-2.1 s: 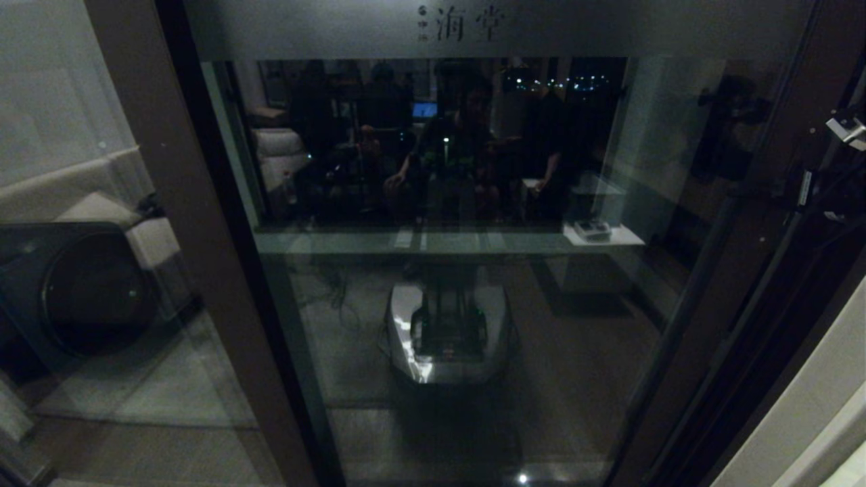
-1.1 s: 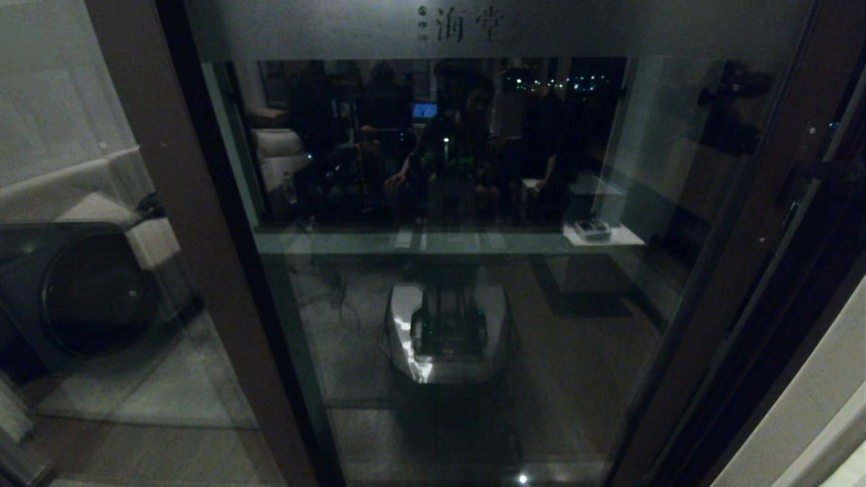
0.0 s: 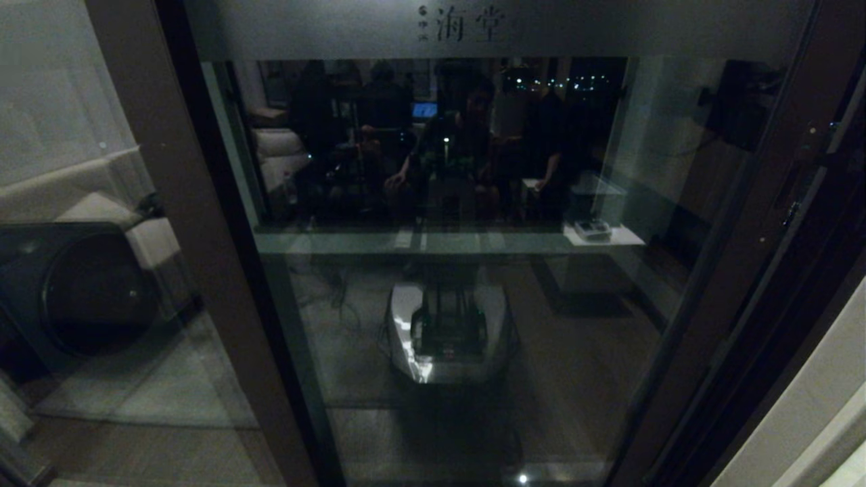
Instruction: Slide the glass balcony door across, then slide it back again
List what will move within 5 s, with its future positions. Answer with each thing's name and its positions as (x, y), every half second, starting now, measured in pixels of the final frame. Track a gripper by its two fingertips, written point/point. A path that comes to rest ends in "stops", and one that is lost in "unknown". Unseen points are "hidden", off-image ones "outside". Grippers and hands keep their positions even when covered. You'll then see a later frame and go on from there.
dark-framed sliding glass door: (480, 223) (480, 223) (480, 223) (480, 223) (480, 223) (478, 223) (472, 223) (462, 223) (454, 223) (441, 223) (419, 224)
robot's right gripper: (827, 153)/(829, 154) (828, 170)/(830, 171) (836, 160)/(838, 160) (802, 148)/(804, 148) (781, 153)/(783, 154) (769, 155)/(771, 155) (756, 160)/(758, 160) (753, 150)/(755, 150) (756, 142)/(758, 143) (737, 143)/(739, 143) (716, 145)/(718, 145)

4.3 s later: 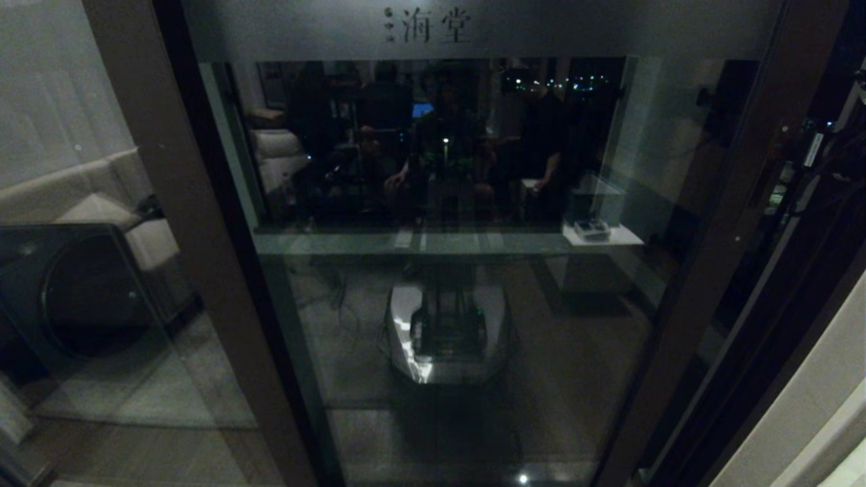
dark-framed sliding glass door: (448, 223) (426, 224) (403, 225) (373, 226) (367, 226) (362, 227) (357, 227) (347, 228) (337, 228) (328, 229) (323, 229)
robot's right gripper: (746, 143)/(748, 143) (723, 145)/(725, 145) (704, 144)/(706, 144) (695, 148)/(697, 149) (671, 147)/(672, 147) (661, 148)/(663, 148) (651, 149)/(653, 149) (641, 151)/(643, 151) (626, 150)/(628, 151) (616, 151)/(617, 151) (607, 151)/(609, 151)

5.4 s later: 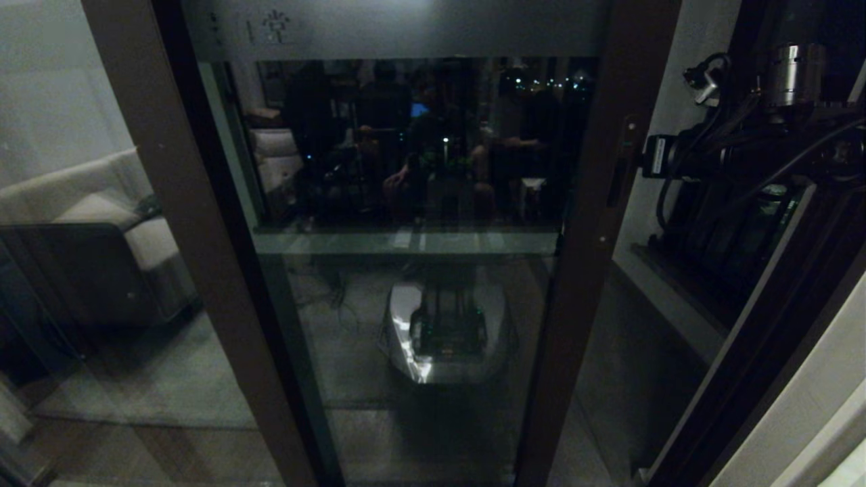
dark-framed sliding glass door: (318, 230) (309, 231) (300, 232) (290, 233) (278, 234) (267, 235) (256, 236) (247, 237) stops
robot's right gripper: (597, 151)/(599, 151) (585, 152)/(587, 152) (570, 152)/(572, 152) (553, 152)/(555, 152) (534, 153)/(535, 153) (511, 150)/(513, 149) (491, 157)/(493, 157) (476, 157)/(478, 157) (473, 170)/(475, 169) (551, 185)/(553, 184) (855, 225)/(858, 225)

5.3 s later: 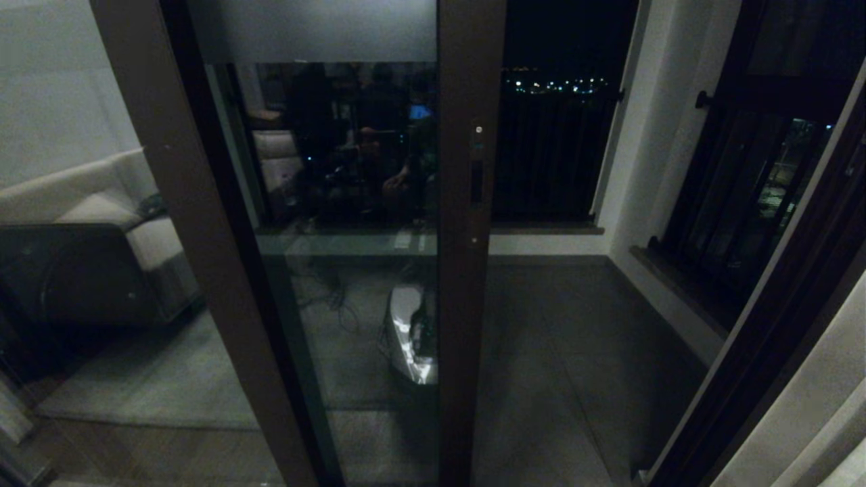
robot's left gripper: outside outside outside outside outside outside (65, 197)/(68, 198) (369, 148)/(371, 147) (518, 144)/(521, 144) (569, 165)/(572, 165) (548, 184)/(551, 184)

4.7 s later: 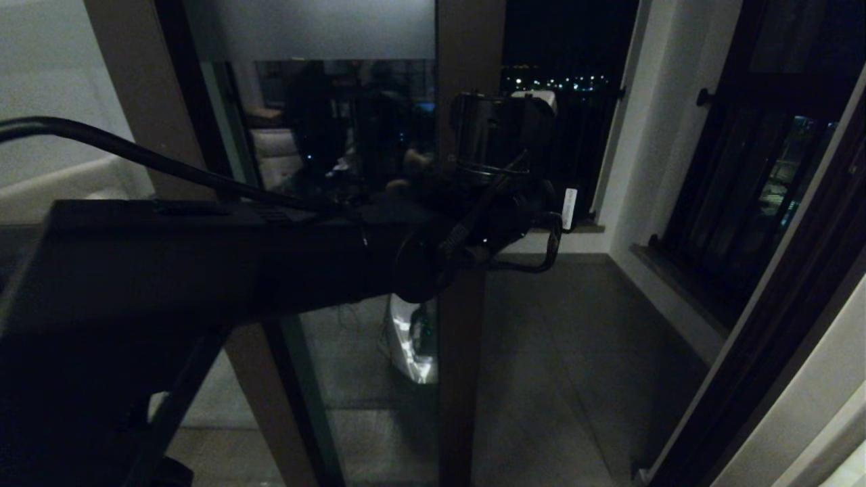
dark-framed sliding glass door: (245, 237) (245, 237) (245, 237) (243, 237) (242, 237) (240, 237) (237, 237) (232, 238) (226, 239) (218, 240) (208, 241)
robot's left gripper: (561, 173)/(564, 173) (534, 182)/(537, 182) (510, 178)/(512, 179) (500, 179)/(502, 179) (494, 178)/(496, 178) (485, 178)/(487, 179) (476, 176)/(478, 177) (467, 171)/(469, 171) (453, 167)/(455, 167) (439, 163)/(441, 163) (426, 162)/(428, 162)

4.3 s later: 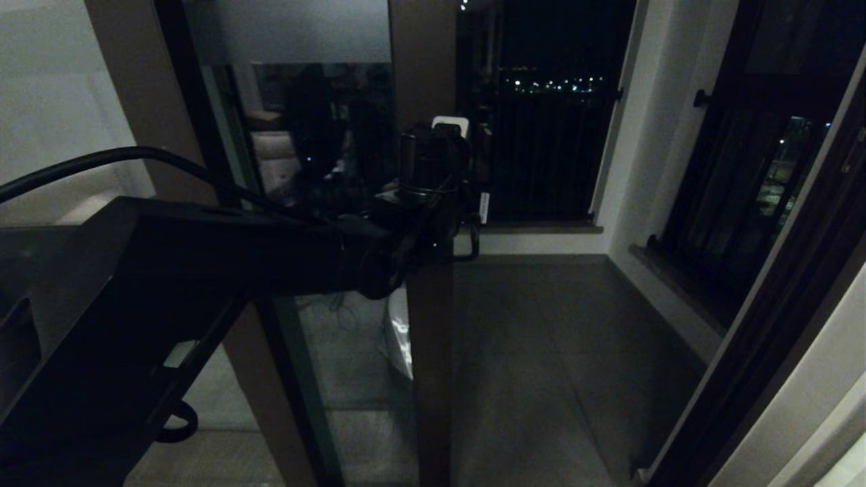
dark-framed sliding glass door: (222, 239) (213, 240) (203, 241) (194, 242) (186, 243) (181, 244) (176, 245) (167, 246) (163, 247) stops
robot's left gripper: (444, 167)/(446, 167) (433, 159)/(435, 159) (417, 164)/(419, 164) (398, 166)/(400, 166) (384, 164)/(386, 164) (373, 166)/(376, 167) (355, 166)/(357, 166) (343, 164)/(345, 164) (339, 162)/(341, 162) (327, 160)/(329, 160) (319, 164)/(321, 164)

